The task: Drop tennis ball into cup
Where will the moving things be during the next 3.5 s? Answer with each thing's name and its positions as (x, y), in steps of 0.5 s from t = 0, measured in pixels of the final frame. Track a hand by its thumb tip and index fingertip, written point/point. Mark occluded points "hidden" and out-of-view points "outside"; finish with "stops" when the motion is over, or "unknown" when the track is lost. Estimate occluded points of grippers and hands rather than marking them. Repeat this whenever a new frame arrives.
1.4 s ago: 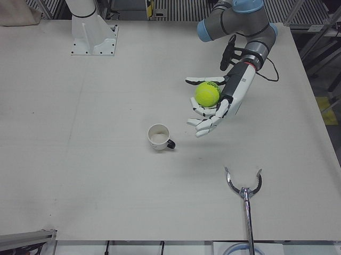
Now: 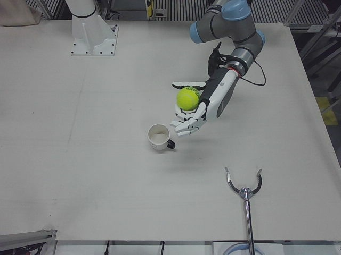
yellow tennis ball: (189, 99) (174, 104) (171, 110) (168, 117) (154, 122) (153, 127) (156, 132) (158, 137)
white robot hand: (173, 85)/(176, 105) (162, 91)/(163, 110) (161, 97)/(161, 117) (160, 104)/(159, 123) (148, 109)/(146, 128) (149, 107)/(145, 134) (153, 102)/(148, 140) (158, 98)/(152, 146)

